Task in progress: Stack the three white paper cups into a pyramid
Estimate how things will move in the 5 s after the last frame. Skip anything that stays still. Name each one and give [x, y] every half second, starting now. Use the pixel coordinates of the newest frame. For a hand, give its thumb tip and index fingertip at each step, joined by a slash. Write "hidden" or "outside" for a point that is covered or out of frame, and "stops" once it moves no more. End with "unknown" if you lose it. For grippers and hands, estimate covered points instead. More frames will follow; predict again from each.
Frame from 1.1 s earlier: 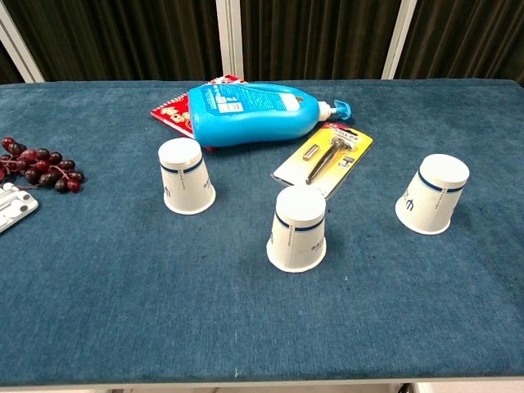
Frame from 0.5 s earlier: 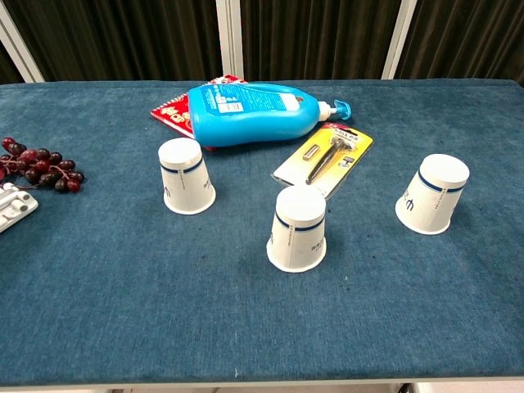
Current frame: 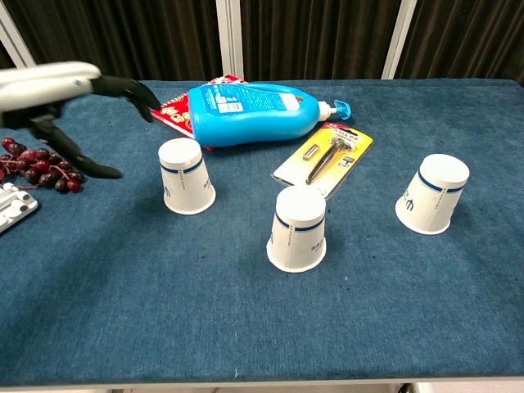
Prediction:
white paper cup with blue stripe: [186, 177] [186, 177] [190, 176] [173, 188] [209, 204] [231, 214] [238, 225] stops
white paper cup with blue stripe: [431, 195] [431, 195] [431, 195] [431, 195] [431, 195] [431, 195] [431, 195] [431, 195] [431, 194] [418, 172] [350, 110]
left robot hand: [121, 174]/[160, 109] [161, 179]/[194, 125] [187, 170]/[199, 138] [170, 182]/[181, 148] [210, 199]/[219, 161] [234, 213]/[243, 173] [235, 223]/[256, 158] [158, 196]/[178, 118] [51, 155]/[57, 82] [11, 151]/[19, 84] outside
right robot hand: outside outside outside outside outside outside outside outside [464, 192]/[421, 140] [438, 168]/[405, 136] [375, 103]/[336, 63]

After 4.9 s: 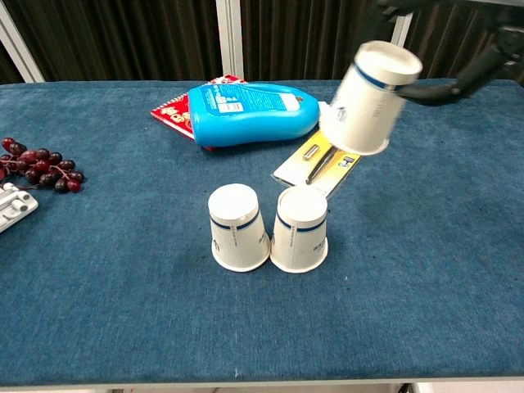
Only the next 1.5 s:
white paper cup with blue stripe: [369, 99] [271, 154] [259, 170] [263, 171]
right robot hand: [396, 92]/[359, 51] [292, 148]/[243, 112] [276, 164]/[219, 121] [319, 125]/[248, 43]

